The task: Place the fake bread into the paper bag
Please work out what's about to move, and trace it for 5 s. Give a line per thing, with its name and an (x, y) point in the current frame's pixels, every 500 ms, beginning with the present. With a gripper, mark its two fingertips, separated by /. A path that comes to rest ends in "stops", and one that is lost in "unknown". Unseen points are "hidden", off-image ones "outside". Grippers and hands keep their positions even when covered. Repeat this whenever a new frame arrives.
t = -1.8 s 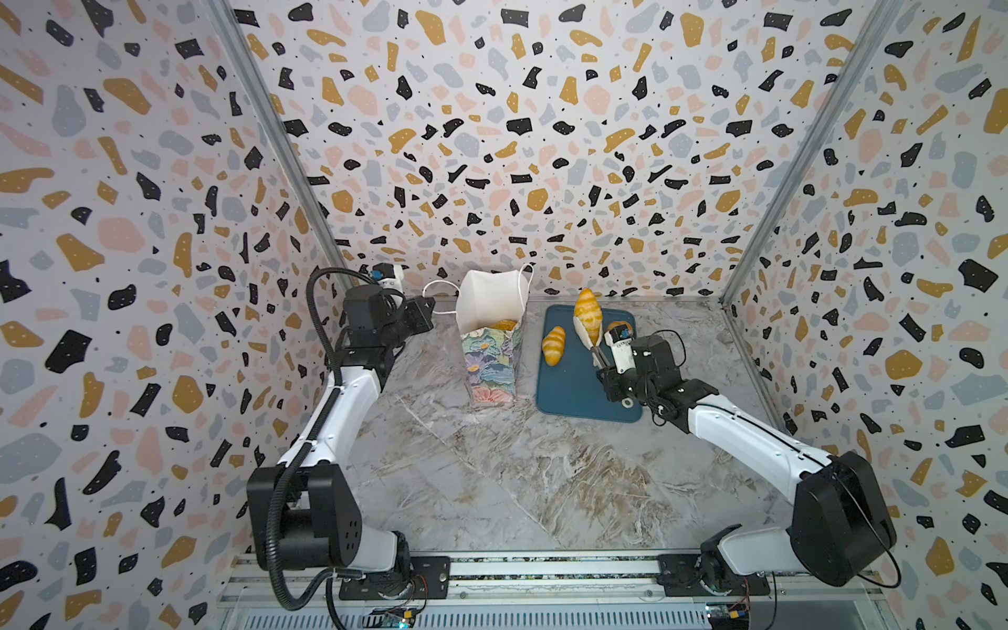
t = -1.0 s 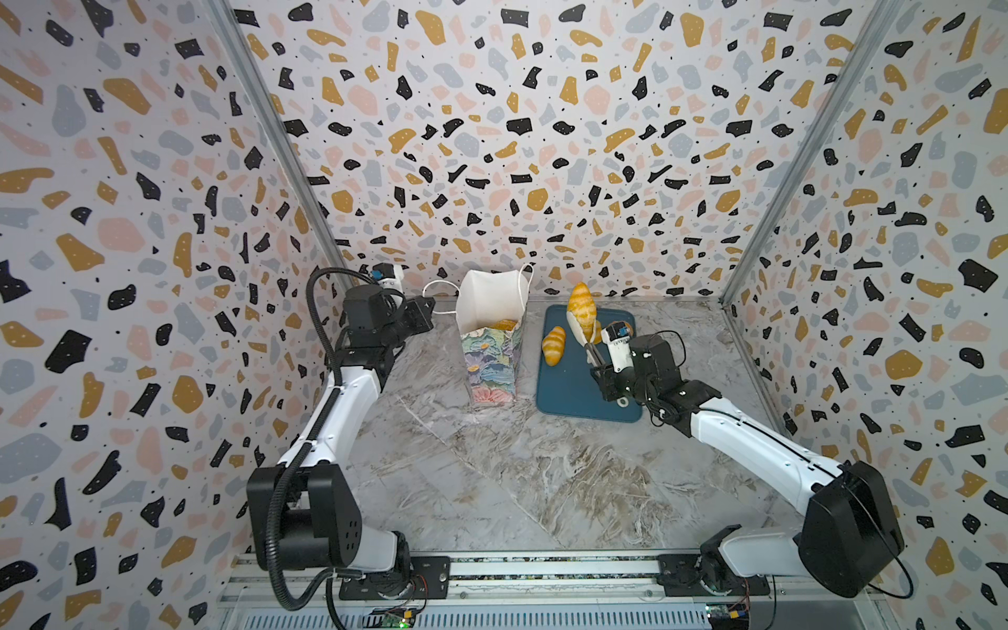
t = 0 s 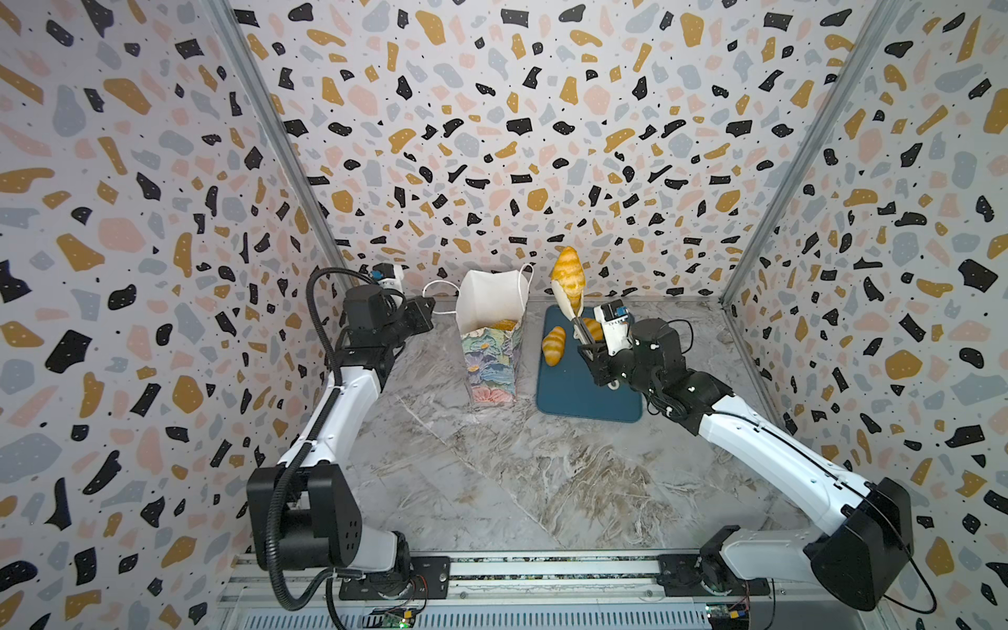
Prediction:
large striped croissant: (569, 276) (558, 263) (535, 257) (504, 255) (477, 268) (478, 278) hidden hidden hidden hidden hidden
robot's right gripper: (578, 349)/(587, 345) (568, 339)/(578, 335) (550, 333)/(560, 328) (524, 334)/(533, 328) (503, 337)/(512, 330) (504, 347)/(513, 340) (504, 350)/(522, 339) (508, 349)/(527, 337) (522, 343)/(542, 330) (538, 355)/(558, 342) (571, 353)/(592, 344)

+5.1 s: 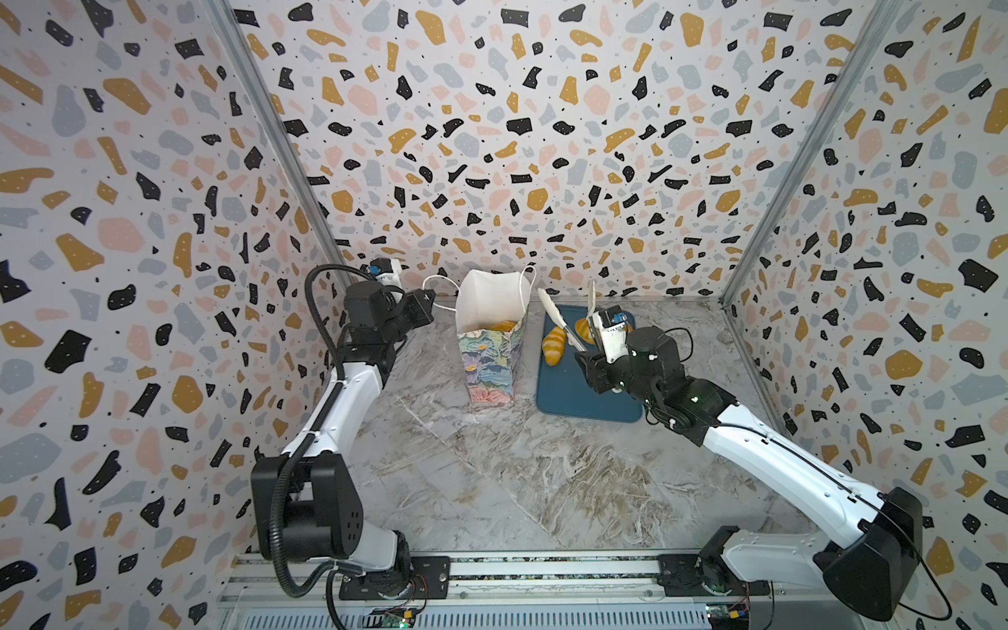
robot's right gripper: (575, 355)/(596, 347) (582, 366)/(602, 359) (582, 377)/(602, 371) (579, 389)/(597, 382) (574, 400)/(592, 394) (571, 398)/(587, 393) (567, 394)/(581, 389) (567, 393)/(581, 389) (572, 394)/(581, 391) (578, 397)/(587, 394) (582, 401)/(591, 398)

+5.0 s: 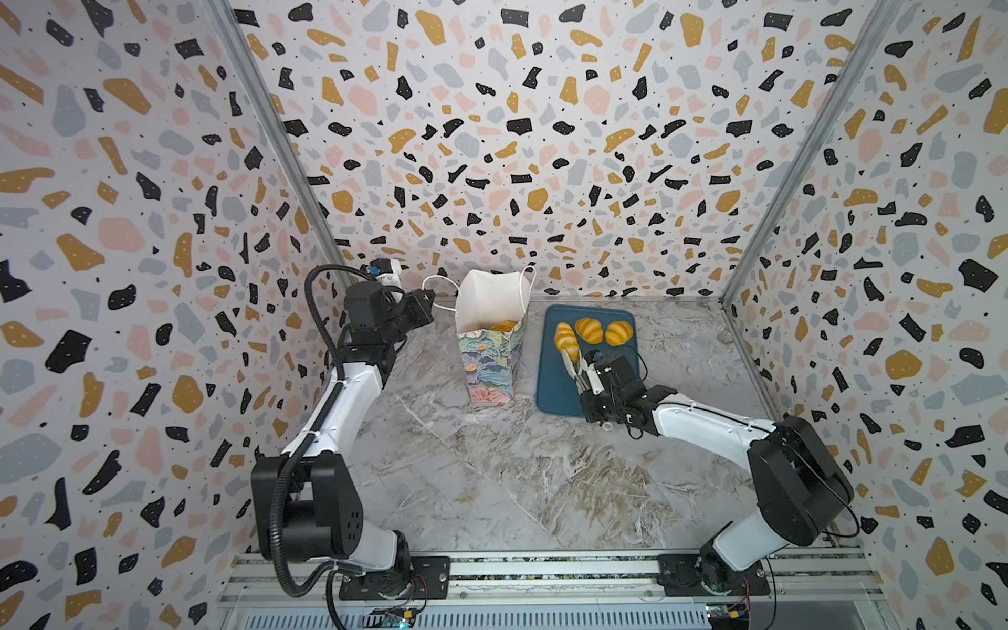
slim striped bread roll: (567, 343) (564, 332) (565, 317) (569, 300) (568, 290) (558, 288) (543, 280) (518, 276) (496, 282) (486, 321) hidden
robot's right gripper: (582, 401)/(591, 398) (579, 394)/(588, 392) (579, 384)/(587, 382) (581, 375)/(590, 373) (579, 369)/(588, 366) (570, 371)/(579, 368) (560, 367)/(569, 363) (541, 366)/(550, 361) (521, 366)/(530, 361) stops

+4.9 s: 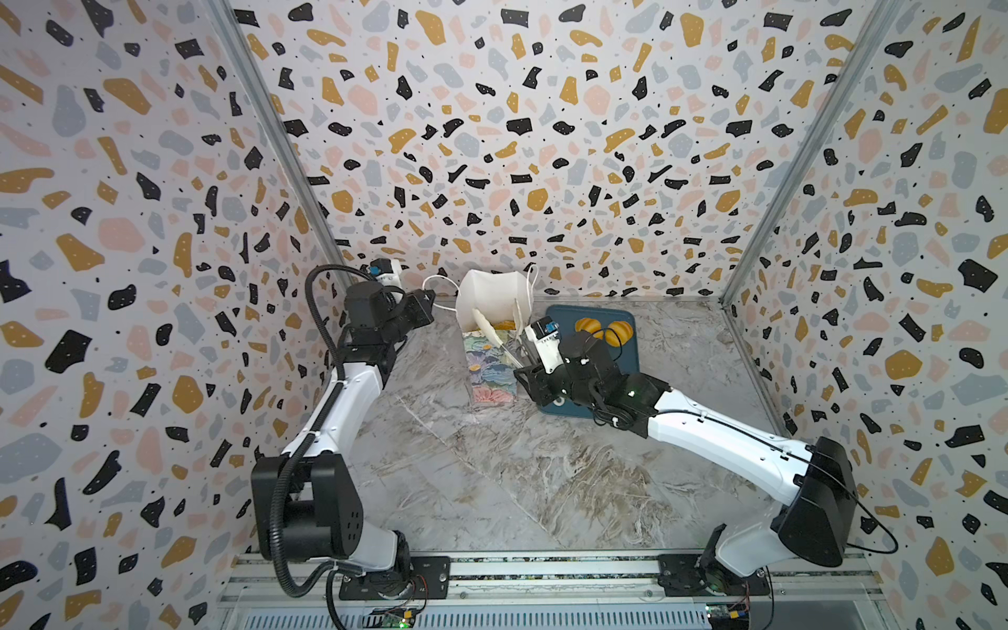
robot's right gripper: (516, 372)/(533, 363) (530, 363)/(548, 353) (549, 371)/(567, 361) (568, 375)/(587, 365) (606, 363)/(625, 356) (614, 365)/(632, 359) (610, 371)/(628, 364) (603, 360)/(621, 352) stops

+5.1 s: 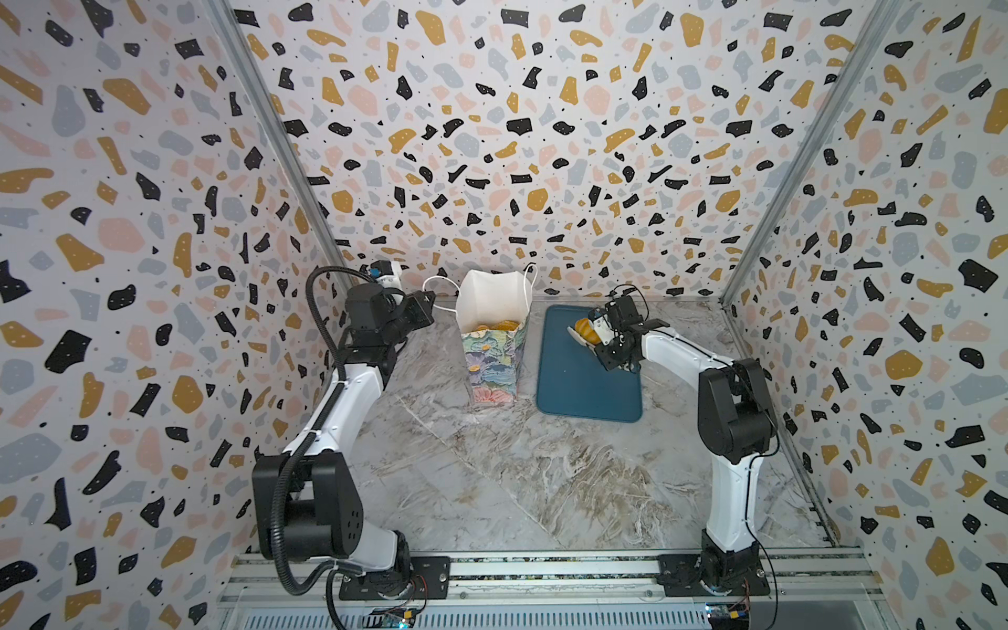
round golden bun: (587, 331) (589, 331) (589, 333) (589, 336) (591, 340) (591, 340) (592, 333) (589, 320) (582, 313) (569, 296) (551, 284)
robot's right gripper: (601, 359)/(614, 351) (603, 358)/(614, 352) (603, 359)/(611, 354) (604, 365)/(612, 361) (604, 373)/(613, 370) (604, 382)/(612, 380) (604, 378)/(612, 377) (601, 367)/(609, 365) (593, 366)/(601, 364) (581, 352)/(590, 349) (566, 343)/(575, 339)

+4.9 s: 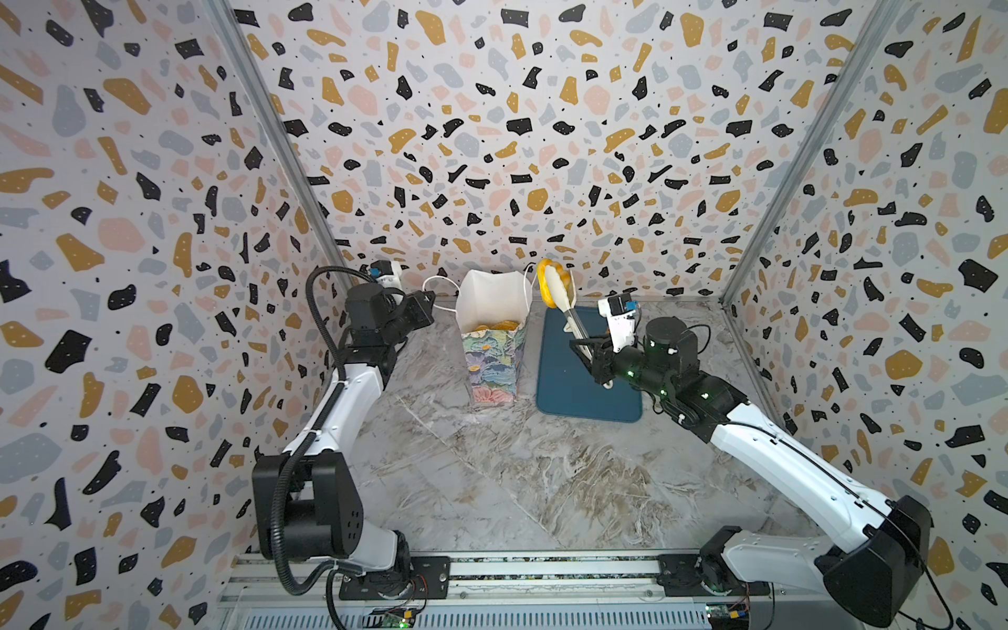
round golden bun: (556, 285) (532, 281) (507, 282) (491, 290) (477, 328) hidden hidden hidden hidden hidden hidden
robot's right gripper: (570, 343)/(578, 340) (550, 339)/(558, 335) (527, 337)/(535, 333) (514, 339)/(522, 334) (510, 349)/(524, 341) (509, 349)/(525, 340) (521, 341)/(537, 329) (534, 352)/(552, 341) (559, 354)/(578, 344) (593, 352)/(612, 346) (613, 357)/(634, 354)

